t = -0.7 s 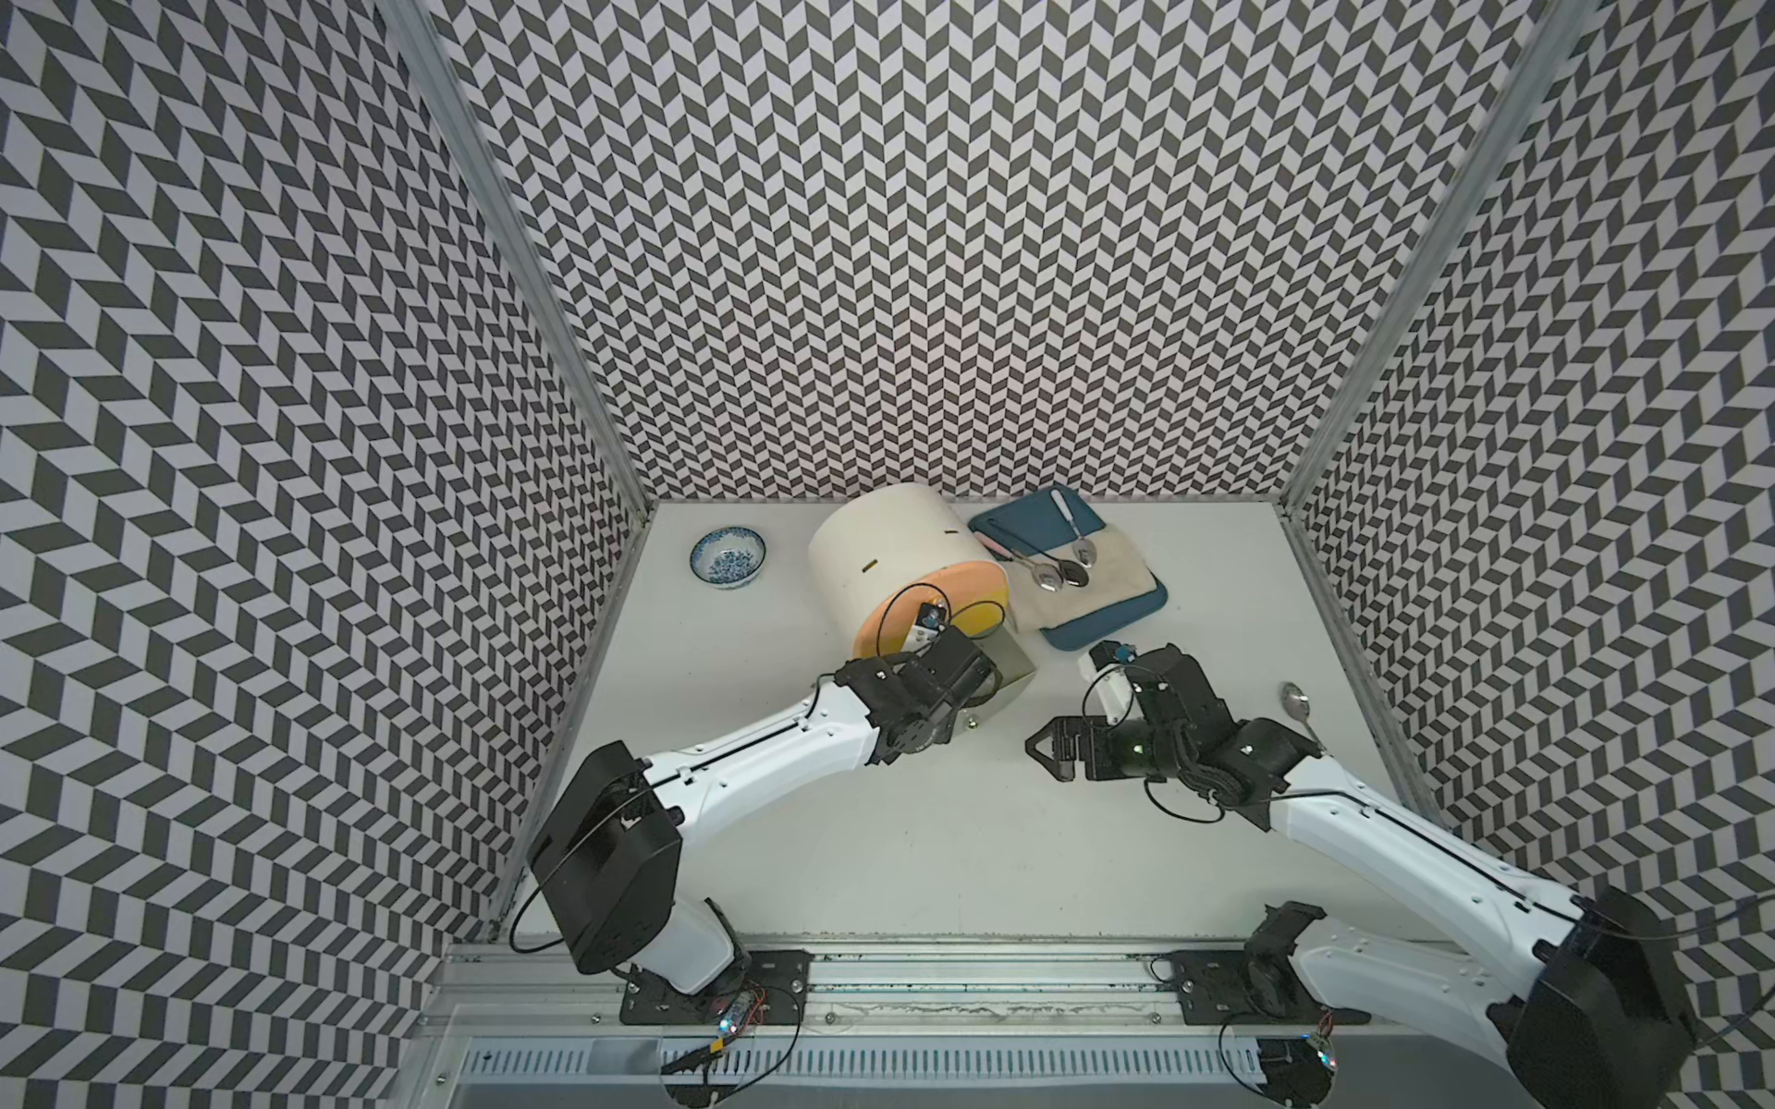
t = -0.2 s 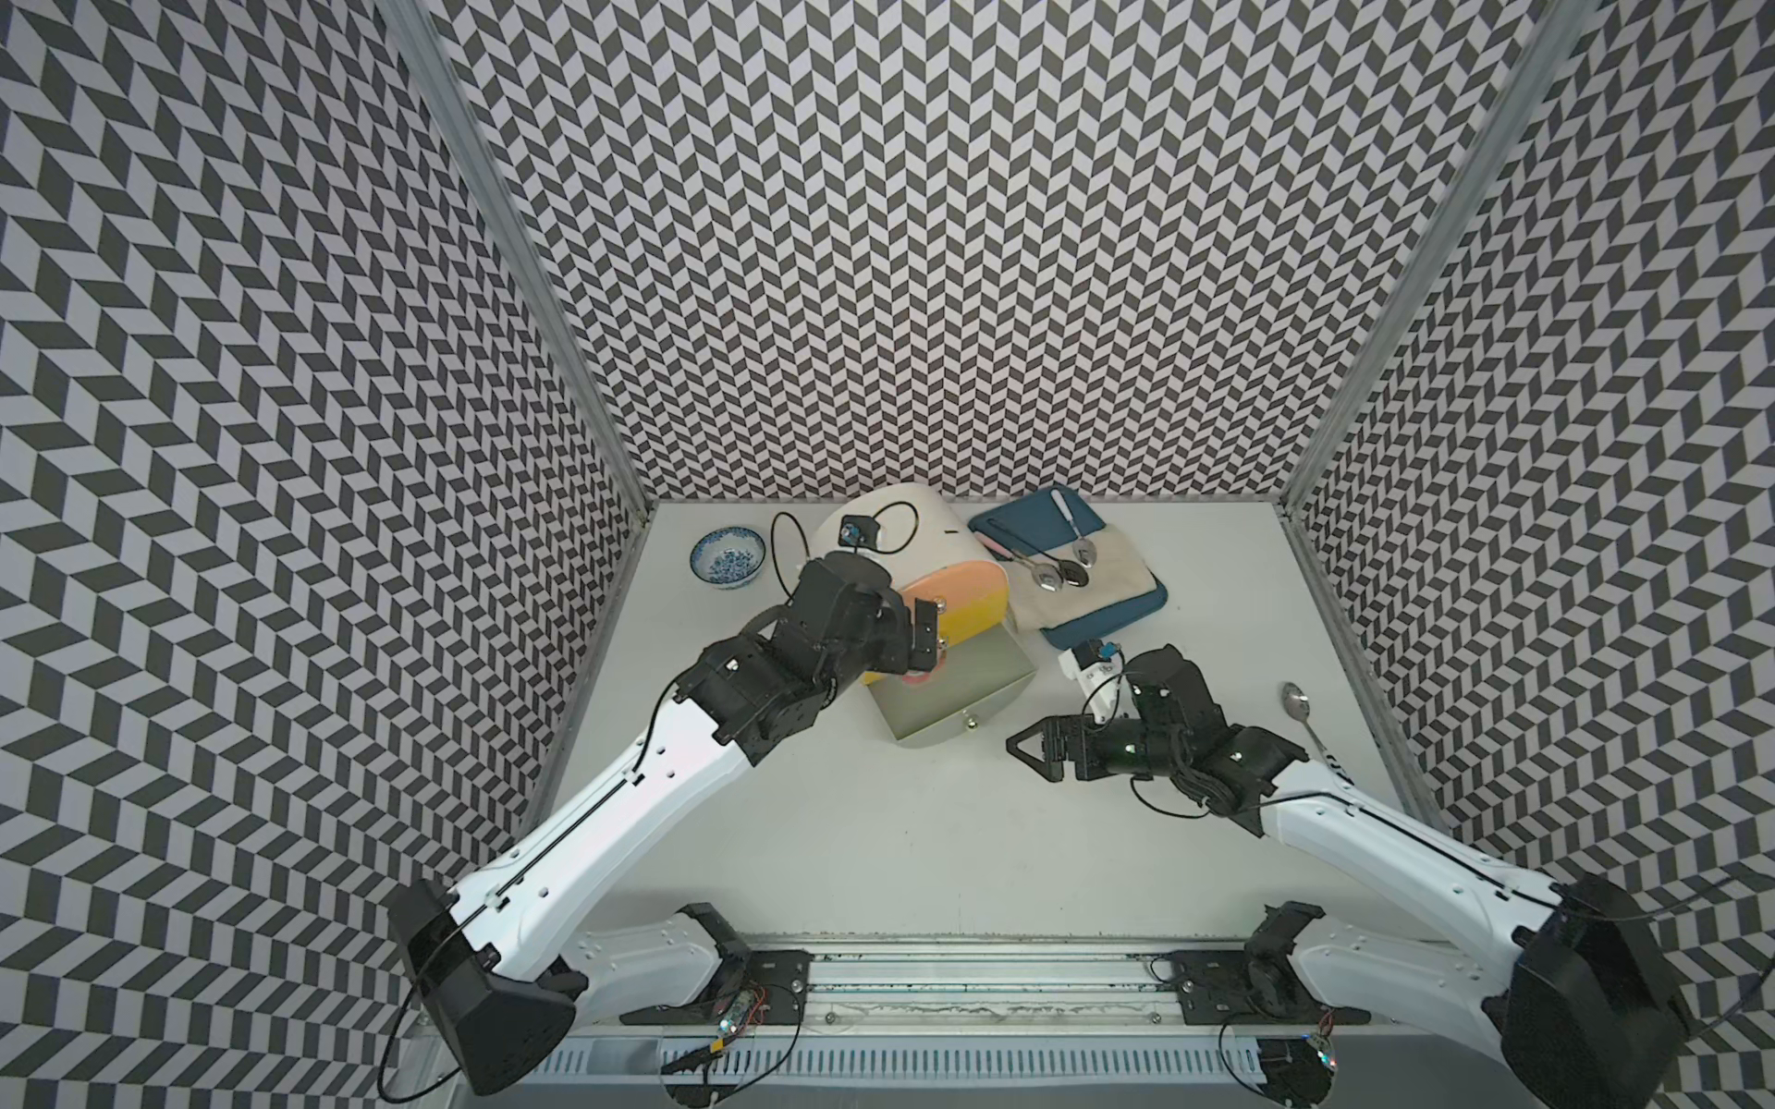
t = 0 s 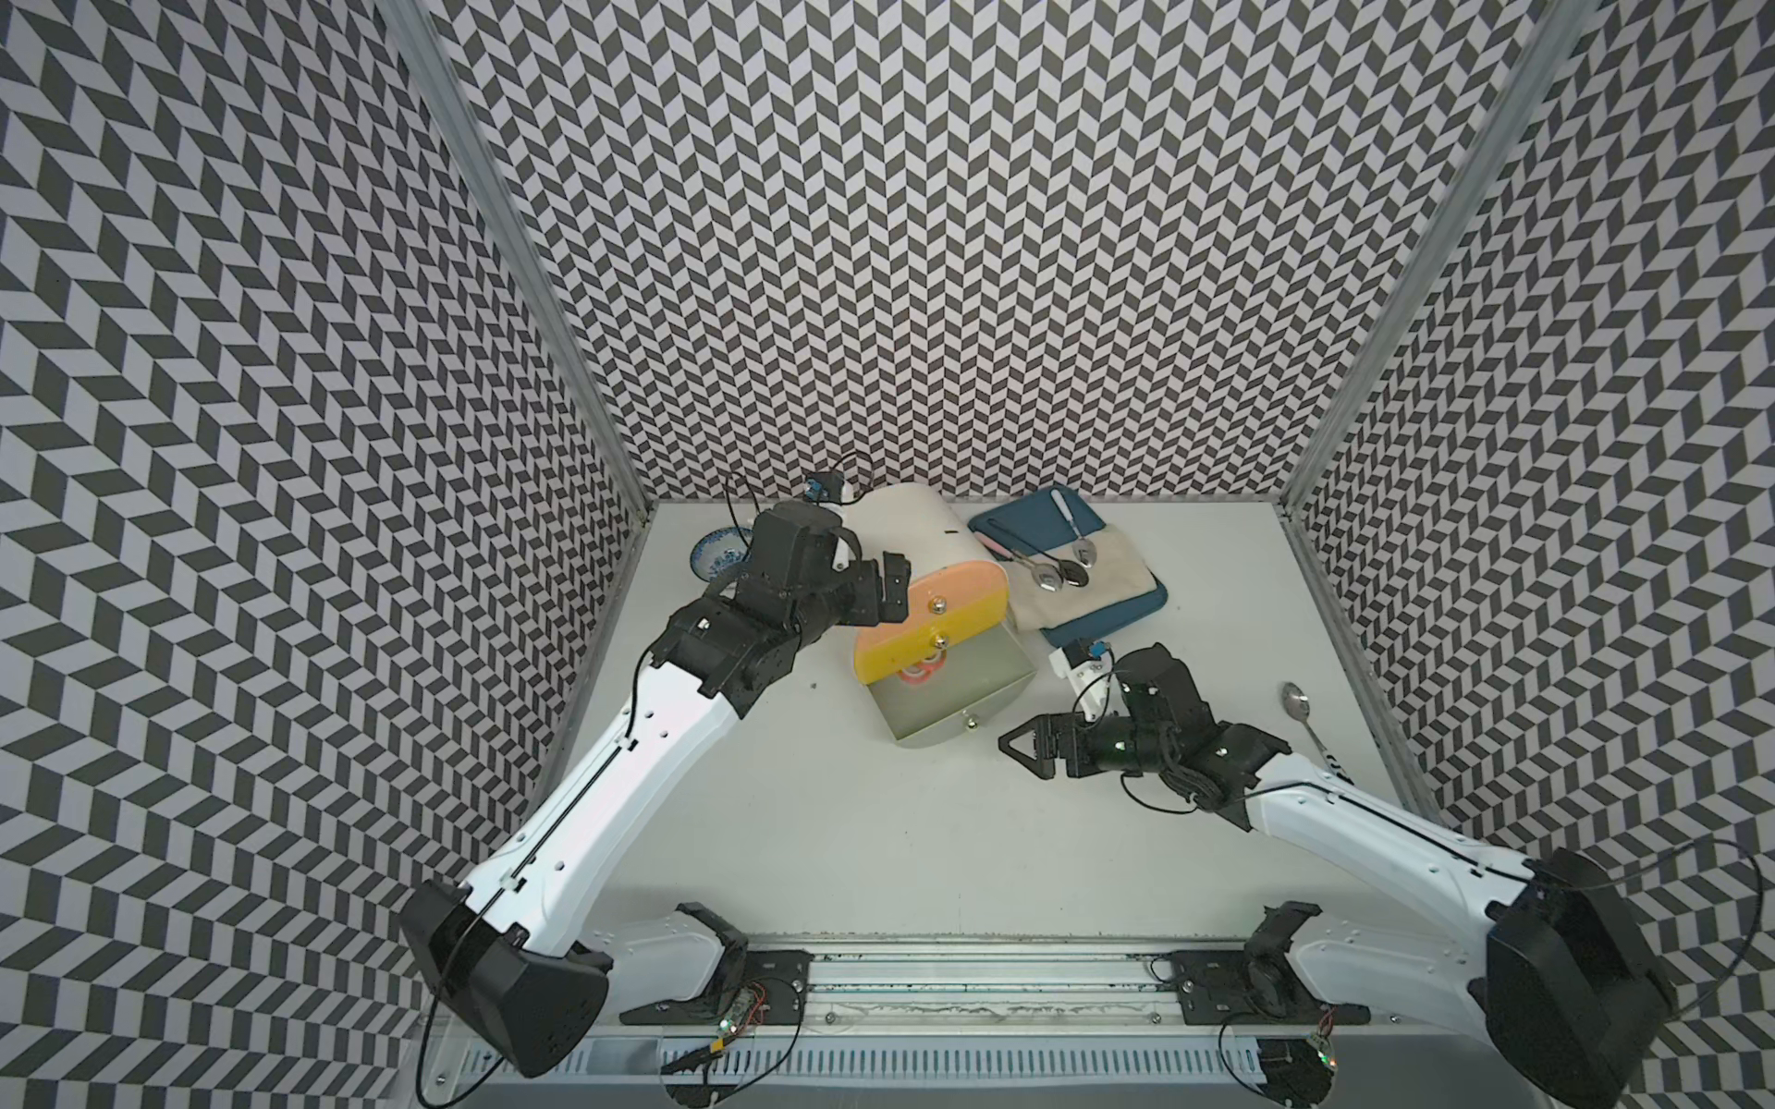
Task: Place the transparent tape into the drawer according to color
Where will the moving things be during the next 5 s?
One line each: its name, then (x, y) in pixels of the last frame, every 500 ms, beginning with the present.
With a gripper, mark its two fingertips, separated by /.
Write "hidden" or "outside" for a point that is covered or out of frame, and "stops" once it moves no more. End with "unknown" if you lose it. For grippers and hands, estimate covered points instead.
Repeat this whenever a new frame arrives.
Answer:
grey-green drawer: (951, 685) (951, 685) (951, 685) (944, 679) (933, 667) (927, 659) stops
robot's left gripper: (833, 567)/(910, 569) (846, 569)/(917, 572) (846, 571)/(914, 572) (847, 571)/(915, 573) (849, 571)/(916, 574) (850, 572)/(917, 574) (849, 571)/(915, 574) (849, 576)/(915, 579) (834, 573)/(903, 574) (751, 614)/(822, 606) (728, 626)/(800, 622)
robot's right gripper: (999, 746)/(1041, 739) (976, 772)/(1018, 761) (975, 735)/(1018, 723) (944, 720)/(987, 706) (928, 686)/(965, 674) (923, 675)/(953, 664) (921, 666)/(950, 657) (917, 659)/(945, 653) (927, 669)/(986, 655) (1033, 647)/(1101, 640) (1171, 615)/(1247, 628)

